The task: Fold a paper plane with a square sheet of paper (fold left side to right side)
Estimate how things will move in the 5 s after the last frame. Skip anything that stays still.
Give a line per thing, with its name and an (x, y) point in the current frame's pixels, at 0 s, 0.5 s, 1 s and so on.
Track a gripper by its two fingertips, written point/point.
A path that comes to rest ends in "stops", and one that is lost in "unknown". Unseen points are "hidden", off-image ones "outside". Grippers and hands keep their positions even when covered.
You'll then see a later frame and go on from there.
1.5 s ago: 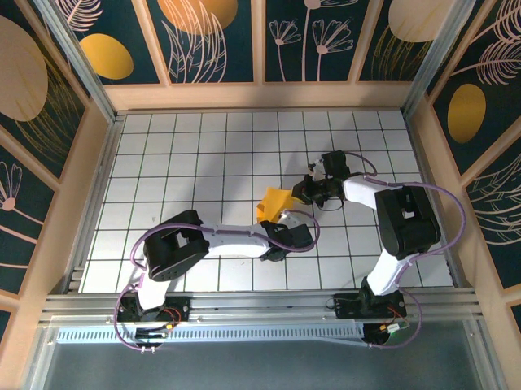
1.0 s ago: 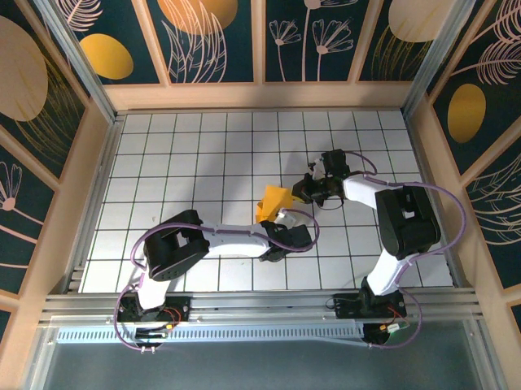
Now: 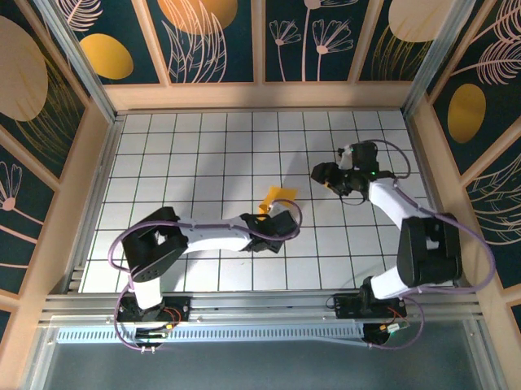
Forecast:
robot's left gripper: (270, 233)/(270, 233) (272, 235)/(272, 235) (276, 232)/(276, 232) (277, 235)/(277, 235) (277, 236)/(277, 236) (276, 236)/(276, 236) (276, 236)/(277, 235) (273, 236)/(276, 232) (267, 225)/(271, 221) (269, 223)/(271, 221) (270, 222)/(271, 222)
robot's right gripper: (311, 177)/(322, 183) (312, 189)/(324, 195) (297, 196)/(309, 200) (286, 202)/(295, 207) (279, 205)/(287, 210) (275, 207)/(283, 212) stops

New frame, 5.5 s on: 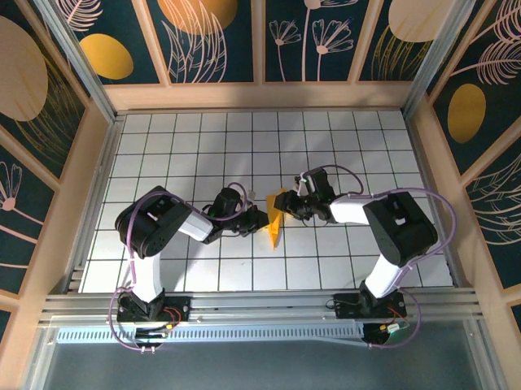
robot's left gripper: (270, 222)/(270, 222) (270, 222)/(270, 222) (270, 222)/(270, 222) (270, 222)/(270, 222) (269, 222)/(269, 221) (260, 210)/(262, 209) (279, 219)/(280, 219) (277, 227)/(278, 227) (275, 232)/(275, 231) stops

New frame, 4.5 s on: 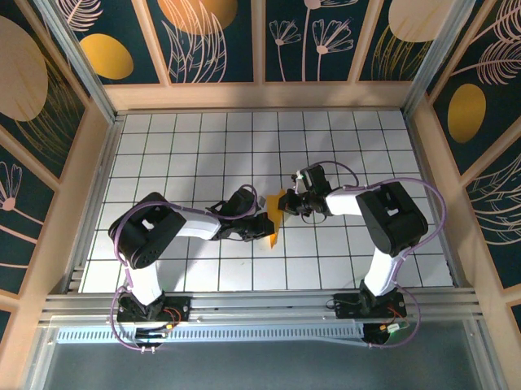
robot's right gripper: (278, 207)/(278, 207) (281, 204)/(281, 204) (277, 215)/(277, 215) (277, 211)/(277, 211) (280, 202)/(280, 202) (282, 194)/(282, 194) (283, 186)/(283, 186) (289, 174)/(289, 174) (291, 186)/(291, 186) (276, 211)/(276, 211) (275, 211)/(275, 211)

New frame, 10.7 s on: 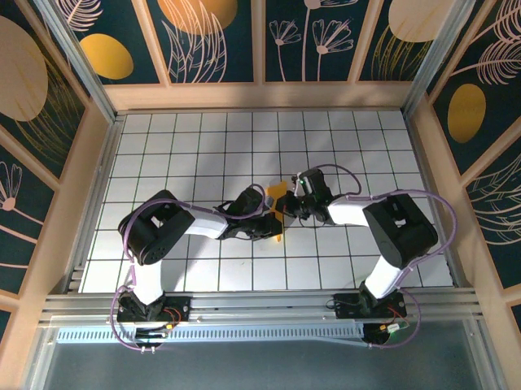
robot's left gripper: (281, 232)/(281, 232) (281, 232)/(281, 232) (280, 226)/(282, 226) (282, 219)/(283, 219) (282, 221)/(282, 221) (284, 222)/(284, 222) (284, 226)/(284, 226) (285, 231)/(285, 231) (286, 233)/(286, 233) (290, 242)/(290, 242) (289, 242)/(289, 242)

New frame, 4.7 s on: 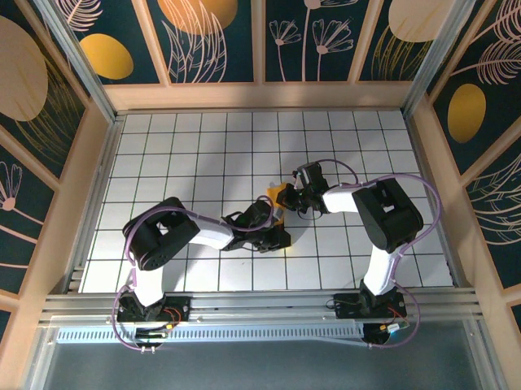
orange paper plane: (278, 208) (279, 208) (279, 208) (282, 208) (283, 206) (281, 198) (275, 183) (262, 189) (254, 204) (256, 206) (258, 207)
robot's left gripper: (291, 245)/(291, 245) (283, 226)/(283, 226) (242, 199)/(246, 198) (225, 198)/(230, 196) (222, 197)/(228, 196) (222, 196)/(233, 193) (208, 197)/(219, 190) (203, 199)/(214, 191) stops
robot's right gripper: (278, 203)/(278, 203) (277, 200)/(280, 201) (276, 196)/(292, 197) (279, 208)/(288, 208) (288, 201)/(289, 201) (290, 199)/(290, 199) (284, 183)/(284, 183) (267, 191)/(267, 191) (259, 204)/(259, 204) (261, 205)/(262, 205) (260, 206)/(263, 208)

